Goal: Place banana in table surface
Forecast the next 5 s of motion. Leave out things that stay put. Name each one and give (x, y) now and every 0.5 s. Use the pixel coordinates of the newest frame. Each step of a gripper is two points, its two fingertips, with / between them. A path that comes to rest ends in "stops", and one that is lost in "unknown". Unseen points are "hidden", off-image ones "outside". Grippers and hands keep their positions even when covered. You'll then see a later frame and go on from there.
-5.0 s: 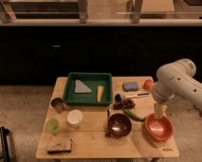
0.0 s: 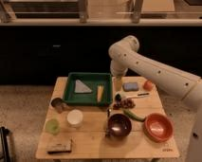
robot's right gripper: (117, 89)/(113, 70) (116, 86)/(111, 67) (115, 84)/(111, 65) (116, 81)/(110, 63) (115, 81)/(110, 63) (115, 81)/(110, 63) (114, 81)/(109, 63) (113, 81)/(107, 64) (110, 82)/(104, 64) (109, 83)/(103, 66) (109, 84)/(102, 67)

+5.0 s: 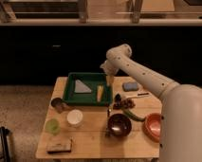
robot's right gripper: (109, 84)/(102, 67) (109, 84)/(102, 67) (109, 85)/(102, 68) (109, 85)/(101, 69) (109, 84)/(100, 68) (108, 86)/(100, 70) (107, 86)/(98, 71) (106, 86)/(97, 71) (105, 87)/(96, 72) stops

